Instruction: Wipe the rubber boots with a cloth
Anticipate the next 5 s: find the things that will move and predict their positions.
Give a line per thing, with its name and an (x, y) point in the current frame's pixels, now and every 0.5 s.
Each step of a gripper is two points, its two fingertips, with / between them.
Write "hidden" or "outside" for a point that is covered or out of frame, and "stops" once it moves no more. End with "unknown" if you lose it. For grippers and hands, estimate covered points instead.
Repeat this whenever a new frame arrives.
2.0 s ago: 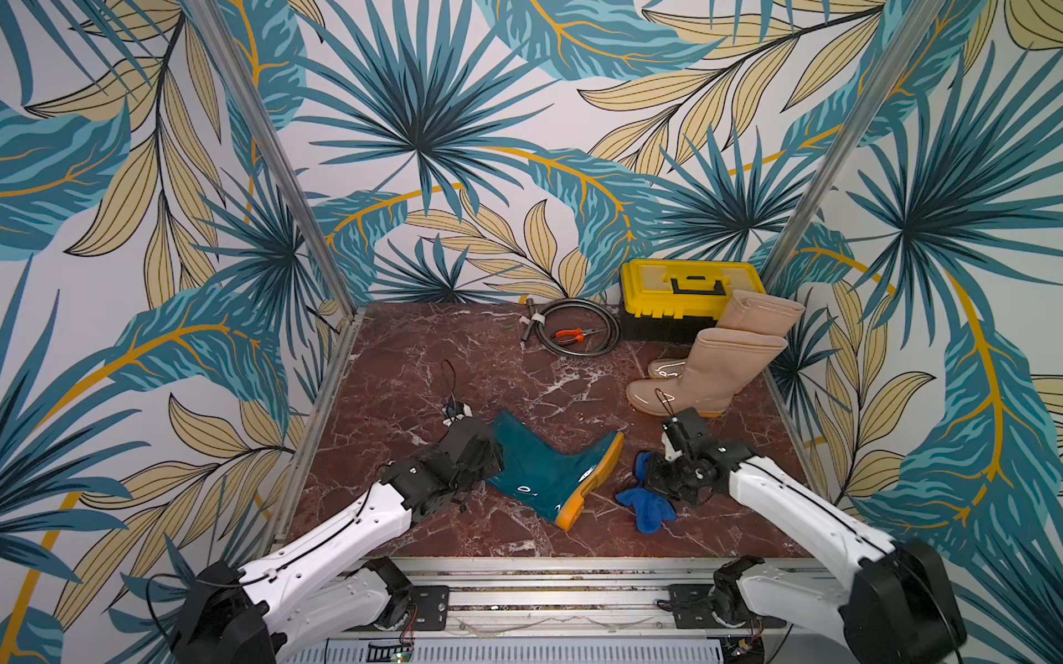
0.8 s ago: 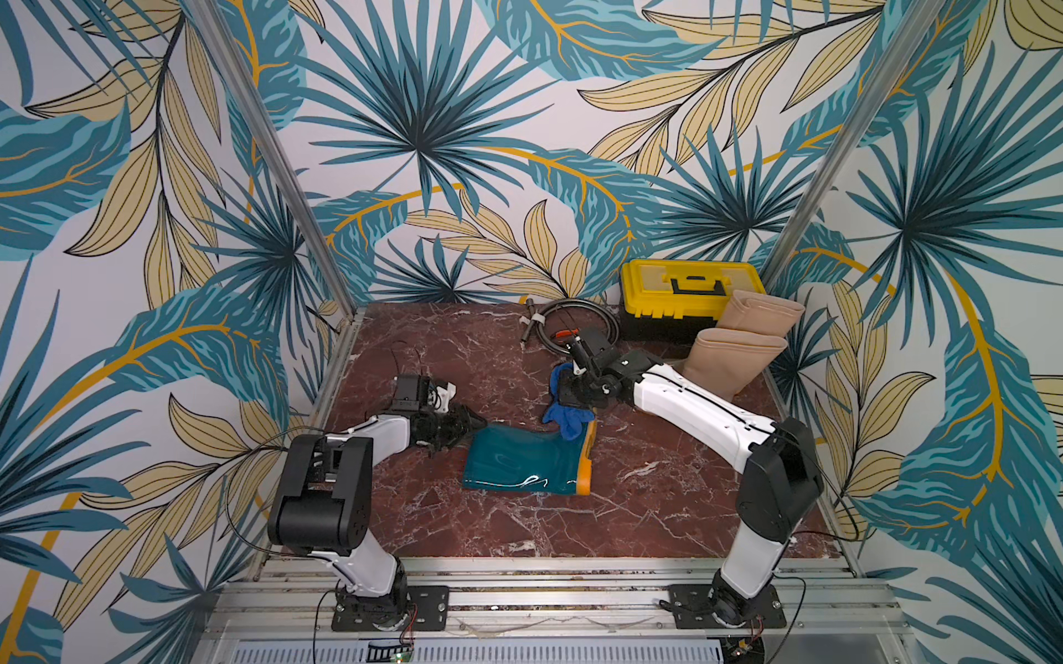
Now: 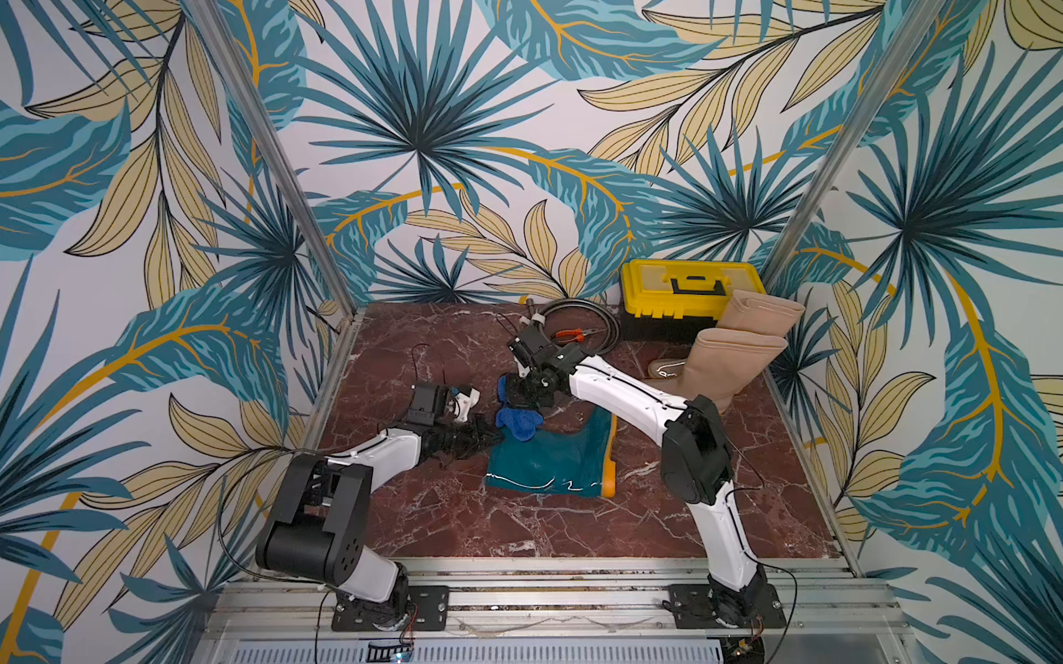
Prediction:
blue cloth: (518, 413) (576, 437) (512, 432) (577, 431) (565, 447) (533, 449) (556, 448) (532, 443) (553, 461) (536, 461) (576, 466)
robot's right gripper: (511, 401)/(515, 401) (578, 424)/(583, 425) (506, 417)/(511, 416) (579, 415)/(584, 416) (507, 446)/(511, 445) (562, 429)/(566, 429) (549, 442)/(554, 442) (510, 435)/(514, 435) (575, 449)/(579, 449) (518, 456)/(523, 455) (585, 448)/(589, 448)

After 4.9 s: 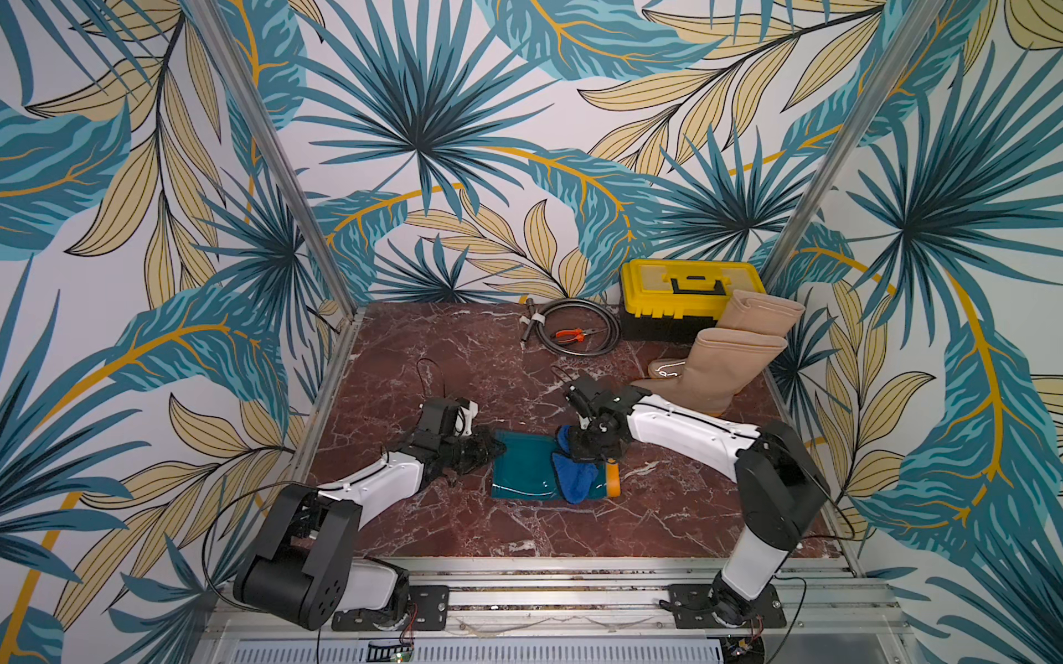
teal rubber boot: (561, 456) (561, 456) (561, 455) (560, 453) (560, 450) (558, 452) (556, 450) (555, 447) (555, 447) (553, 444) (547, 440)
blue cloth: (575, 466) (584, 462) (593, 458) (538, 486) (580, 456) (558, 493) (525, 501) (582, 485) (554, 506) (581, 482) (583, 455)
robot's right gripper: (578, 457)/(582, 457) (518, 472)/(523, 471) (592, 451)/(597, 451) (538, 477)/(542, 476) (575, 446)/(580, 446) (557, 482)/(561, 482) (525, 487)/(529, 485) (591, 473)/(596, 473) (531, 497)/(535, 495) (601, 472)/(605, 471) (574, 444)/(578, 444)

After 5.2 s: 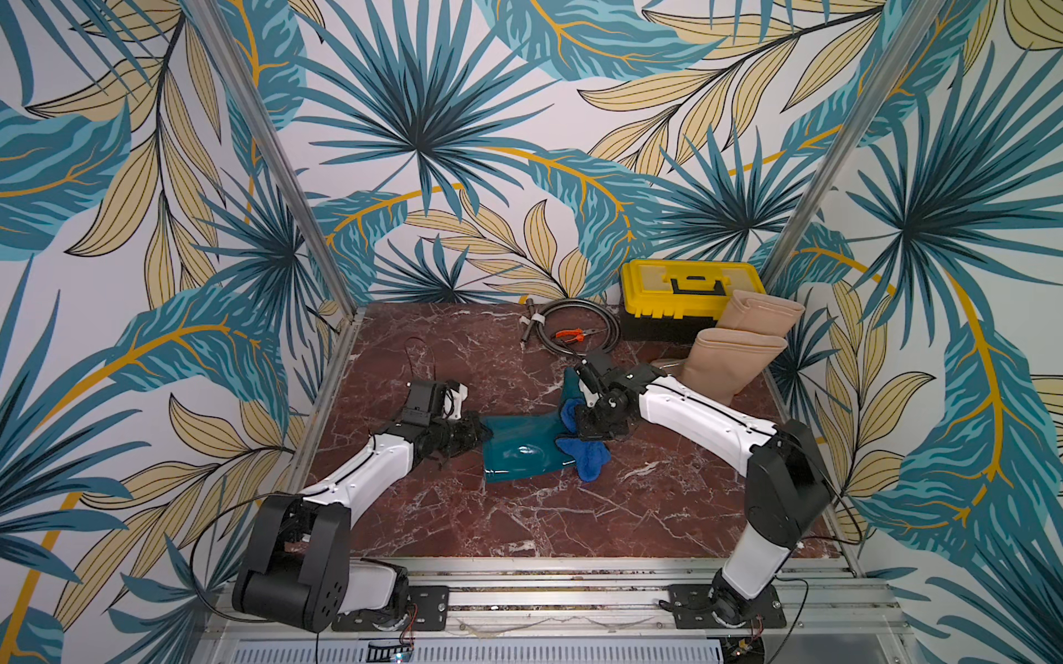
blue cloth: (581, 445) (566, 432) (551, 419) (545, 403) (568, 409) (559, 442) (527, 417) (549, 410) (563, 406) (551, 413) (542, 426)
robot's right gripper: (583, 434)/(587, 434) (551, 407)/(555, 406) (576, 361)/(580, 361) (550, 390)/(554, 389) (569, 384)/(574, 384) (574, 469)/(579, 468) (525, 392)/(529, 391) (551, 415)/(555, 415) (541, 403)/(545, 402) (578, 388)/(582, 389) (524, 428)/(528, 427)

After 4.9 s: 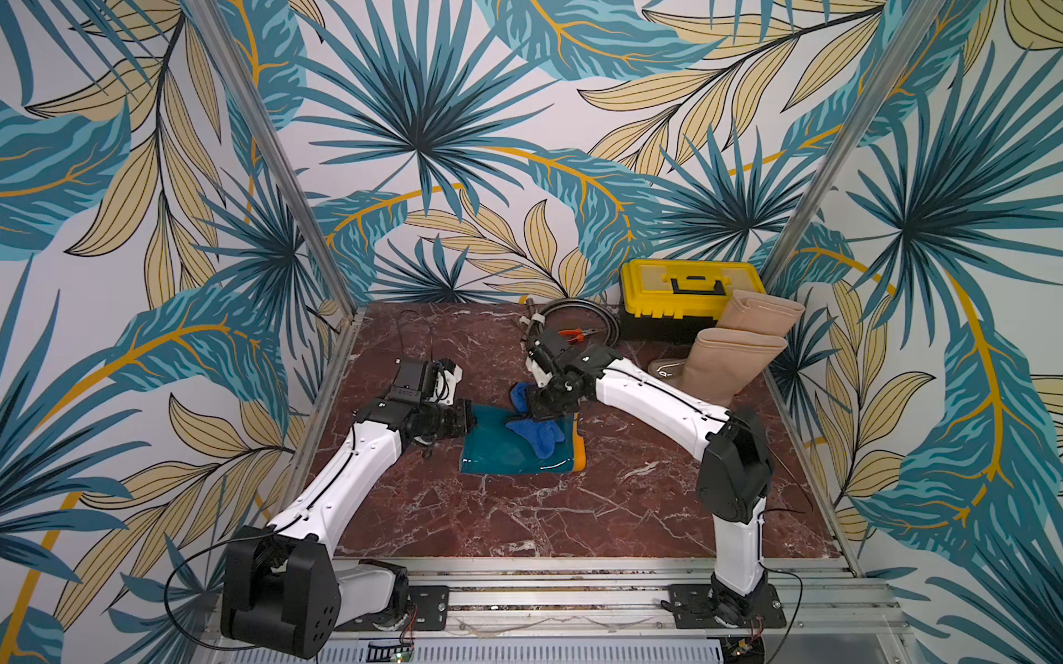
teal rubber boot: (528, 432) (515, 432) (476, 415) (464, 411) (480, 409) (486, 401) (496, 400) (507, 398) (528, 410) (541, 418) (561, 438)
blue cloth: (535, 425) (571, 430) (597, 415) (603, 420) (603, 420) (603, 421) (605, 423) (606, 425) (628, 425) (641, 420) (641, 410)
robot's left gripper: (475, 421)/(475, 421) (469, 413)/(470, 412) (462, 375)/(462, 375) (467, 378)/(468, 377) (471, 371)/(472, 371) (494, 357)/(494, 357) (518, 355)/(518, 355) (532, 355)/(533, 355) (572, 390)/(573, 390) (596, 404)/(601, 404) (583, 400)/(608, 404)
robot's right gripper: (534, 412)/(538, 411) (567, 419)/(572, 419) (605, 403)/(610, 403) (602, 410)/(607, 410) (602, 411)/(606, 411) (602, 411)/(607, 411) (604, 415)/(609, 415) (606, 415)/(611, 415) (629, 415)/(634, 415) (642, 410)/(647, 410) (644, 399)/(649, 400)

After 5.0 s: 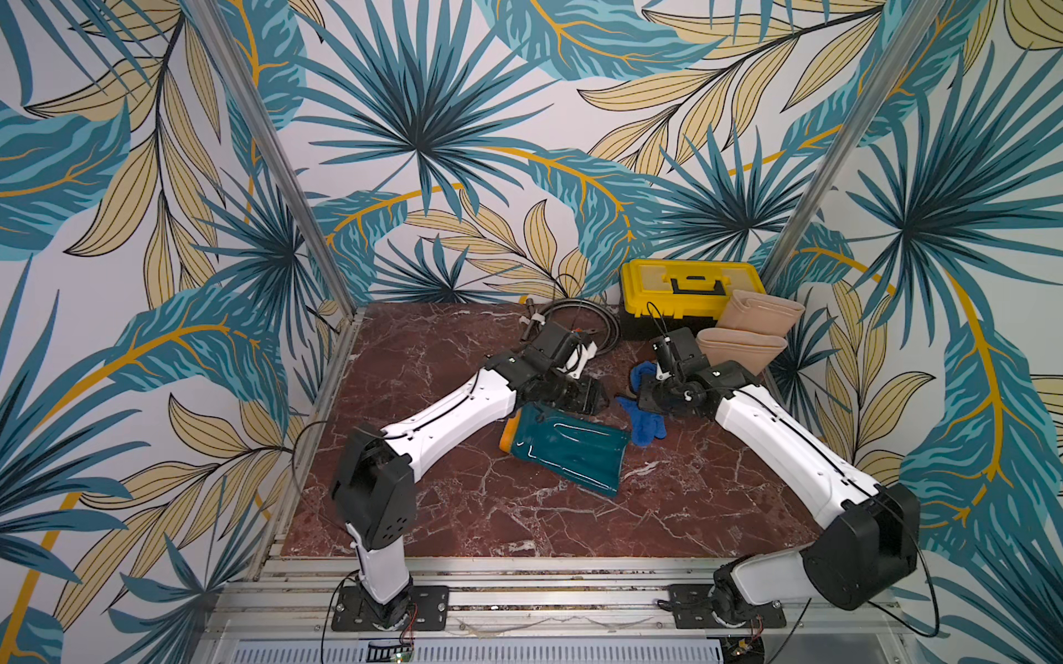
blue cloth: (641, 410) (546, 388) (546, 414) (558, 440) (610, 463) (613, 486) (556, 388) (548, 438) (535, 413) (603, 432) (513, 468)
robot's left gripper: (583, 400)/(608, 404) (507, 406)/(531, 405) (514, 429)/(527, 427) (528, 450)/(538, 447) (528, 450)/(538, 448) (524, 446)/(534, 444) (522, 447)/(532, 446) (521, 447)/(530, 447) (512, 439)/(528, 439) (504, 429)/(527, 431) (434, 400)/(460, 392)
robot's right gripper: (644, 399)/(649, 401) (548, 376)/(551, 377) (611, 421)/(615, 423) (556, 437)/(560, 438) (592, 456)/(596, 456) (609, 478)/(614, 479) (560, 378)/(564, 379) (550, 432)/(554, 433) (532, 398)/(536, 399) (600, 417)/(605, 418) (508, 450)/(524, 446)

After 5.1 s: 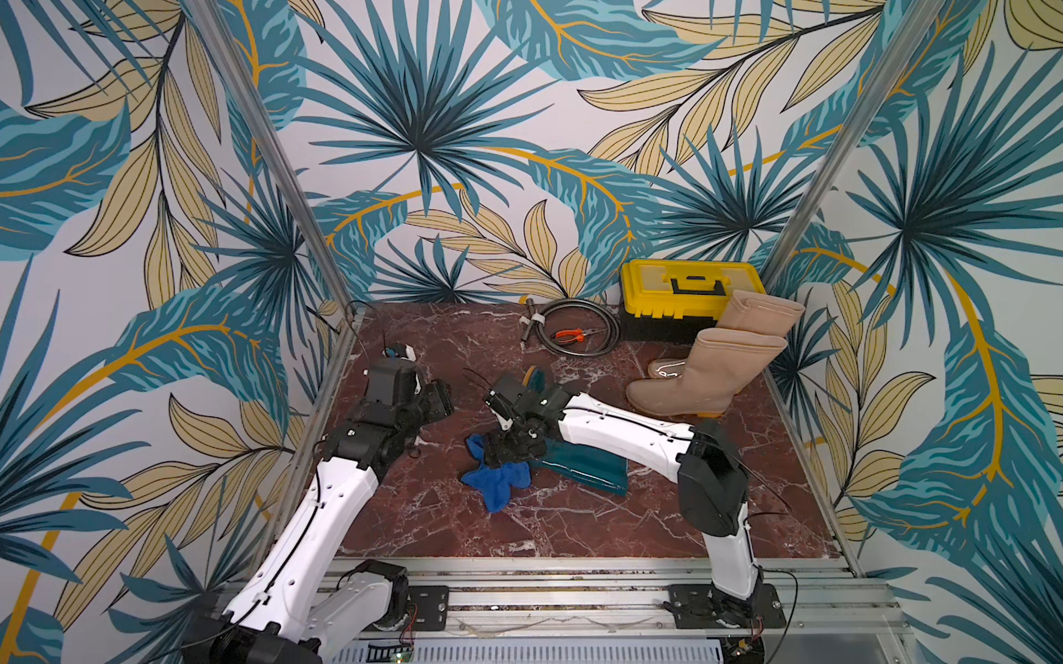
teal rubber boot: (563, 442) (563, 442) (558, 432) (553, 423) (575, 389) (578, 367) (588, 364) stops
robot's left gripper: (424, 398)/(451, 389) (474, 418)/(498, 413) (509, 416)/(531, 414) (504, 413)/(527, 411) (509, 400)/(532, 398) (531, 409)/(550, 407) (535, 401)/(554, 398) (507, 377)/(528, 373) (453, 355)/(491, 356) (401, 399)/(444, 399) (383, 408)/(424, 401)
robot's right gripper: (489, 457)/(518, 450) (583, 450)/(624, 452) (594, 471)/(629, 488) (609, 451)/(609, 451) (630, 366)/(630, 366) (614, 325)/(615, 325) (614, 318)/(623, 313) (613, 313)/(655, 296) (681, 374)/(735, 377) (693, 404)/(737, 416) (692, 391)/(734, 404)

